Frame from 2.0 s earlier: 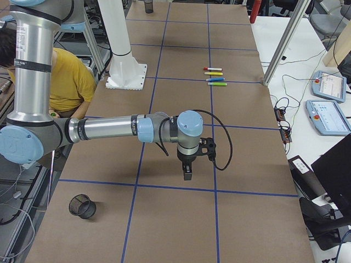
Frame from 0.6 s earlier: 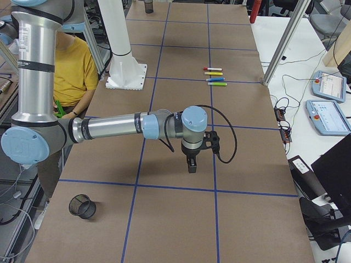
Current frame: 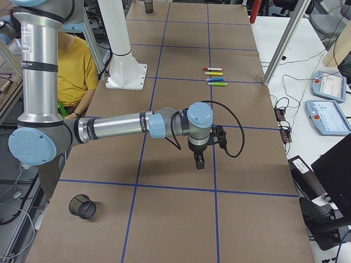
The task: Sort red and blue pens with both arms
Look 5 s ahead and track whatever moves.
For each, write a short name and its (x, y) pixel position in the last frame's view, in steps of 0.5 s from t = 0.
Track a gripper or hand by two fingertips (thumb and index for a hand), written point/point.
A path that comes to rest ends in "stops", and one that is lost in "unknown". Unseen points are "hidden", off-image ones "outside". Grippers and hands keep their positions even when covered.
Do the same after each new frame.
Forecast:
robot's left gripper: outside (202, 9)/(199, 12) (200, 29)/(198, 33) (200, 48)/(200, 53) (204, 57)/(204, 64) (205, 64)/(204, 70) (205, 65)/(204, 69) stops
robot's right gripper: (195, 148)/(200, 166) (201, 142)/(204, 160) (207, 127)/(209, 142) (207, 121)/(208, 135) stops

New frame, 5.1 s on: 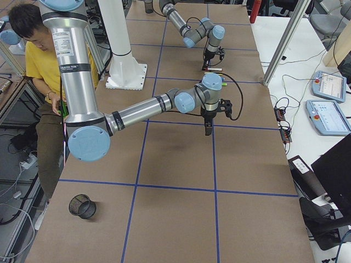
white marker with red cap: (213, 69) (213, 69) (213, 68) (210, 60) (202, 43) (193, 28) (183, 13) (175, 4) hidden hidden hidden
hand on the left: (60, 103)/(59, 114) (60, 103)/(59, 114) (60, 103)/(59, 114) (55, 89)/(57, 95) (44, 60)/(53, 54) (41, 54)/(52, 46) (46, 70)/(53, 67) (59, 103)/(58, 113) (60, 101)/(60, 111) (60, 101)/(60, 111) (60, 104)/(60, 112)
robot's left gripper: (203, 67)/(203, 69) (203, 68)/(203, 69) (203, 67)/(203, 69) (202, 61)/(202, 63) (194, 43)/(194, 45) (184, 24)/(183, 25) (176, 8)/(175, 9) outside outside outside outside

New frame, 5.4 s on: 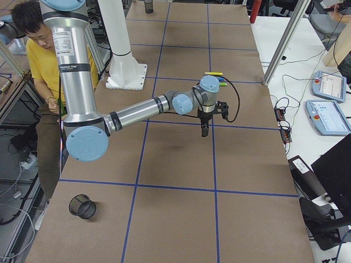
reacher tool with green handle: (61, 147) (59, 138) (58, 130) (58, 122) (59, 118) (58, 120) (57, 121) (58, 124) (62, 127) stops
hand on the left: (59, 106)/(60, 112) (52, 89)/(55, 98) (44, 73)/(50, 84) (43, 65)/(49, 75) (48, 68)/(52, 73) (49, 68)/(52, 74) (50, 68)/(53, 74) (53, 72)/(56, 77) (58, 78)/(60, 83) (58, 80)/(61, 84) (58, 81)/(62, 85)

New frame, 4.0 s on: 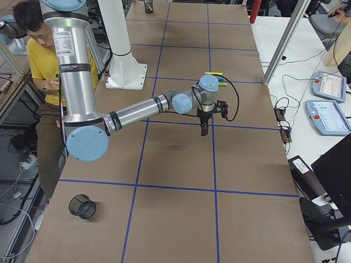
reacher tool with green handle: (63, 127) (62, 127) (62, 127) (61, 127) (60, 129) (59, 130) (57, 130) (55, 131) (47, 131) (46, 131) (50, 131)
robot's right gripper: (202, 122)/(203, 135) (202, 122)/(203, 135) (202, 119)/(204, 132) (201, 100)/(202, 112) (199, 77)/(200, 88) (205, 65)/(206, 76) (212, 61)/(214, 69) (212, 67)/(214, 72) (208, 73)/(210, 77) (206, 77)/(208, 81) (206, 77)/(208, 81)

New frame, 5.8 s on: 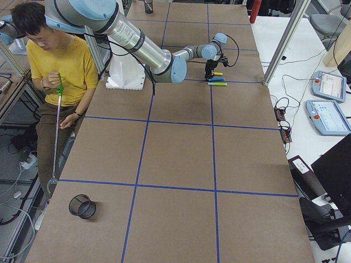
blue marker: (216, 79) (216, 79) (216, 79) (216, 78) (216, 77) (218, 72) (219, 66) (214, 69) (203, 88) (192, 107) (179, 127)
reacher tool with green handle: (56, 130) (60, 131) (61, 131) (61, 131) (61, 131) (61, 131) (62, 131) (63, 130) (65, 129) (67, 128) (69, 127)
hand on the left: (58, 73)/(60, 79) (58, 80)/(59, 85) (52, 75)/(53, 78) (43, 61)/(42, 62) (33, 48)/(31, 46) (29, 42)/(25, 37) (36, 55)/(36, 55) (53, 84)/(58, 93) (53, 85)/(58, 93) stops
robot's right gripper: (206, 78)/(207, 81) (205, 78)/(206, 81) (205, 79)/(206, 81) (205, 80)/(206, 82) (206, 80)/(206, 81) (208, 73)/(209, 75) (209, 66)/(209, 68) (203, 68)/(204, 69) (197, 84)/(198, 85) (186, 106)/(188, 108) (163, 135)/(165, 137)

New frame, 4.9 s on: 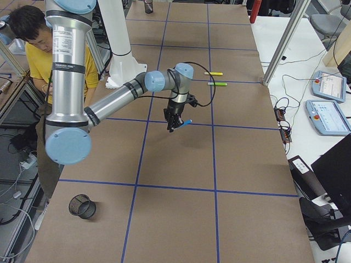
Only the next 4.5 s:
blue marker: (183, 124) (152, 147) (126, 166) (104, 182) (82, 198) (75, 202) (73, 202) (73, 203) (74, 205) (75, 206)
reacher tool with green handle: (69, 127) (74, 124) (76, 123) stops
hand on the left: (53, 88)/(56, 93) (57, 85)/(60, 90) (59, 84)/(62, 90) (59, 84)/(62, 90) stops
robot's right gripper: (167, 132)/(168, 134) (134, 155)/(136, 157) (95, 174)/(97, 176) (65, 188)/(67, 192) (55, 203)/(56, 206) (55, 201)/(56, 204) (51, 202)/(52, 206) (50, 200)/(51, 204) (48, 201)/(49, 205) (47, 197)/(49, 210)

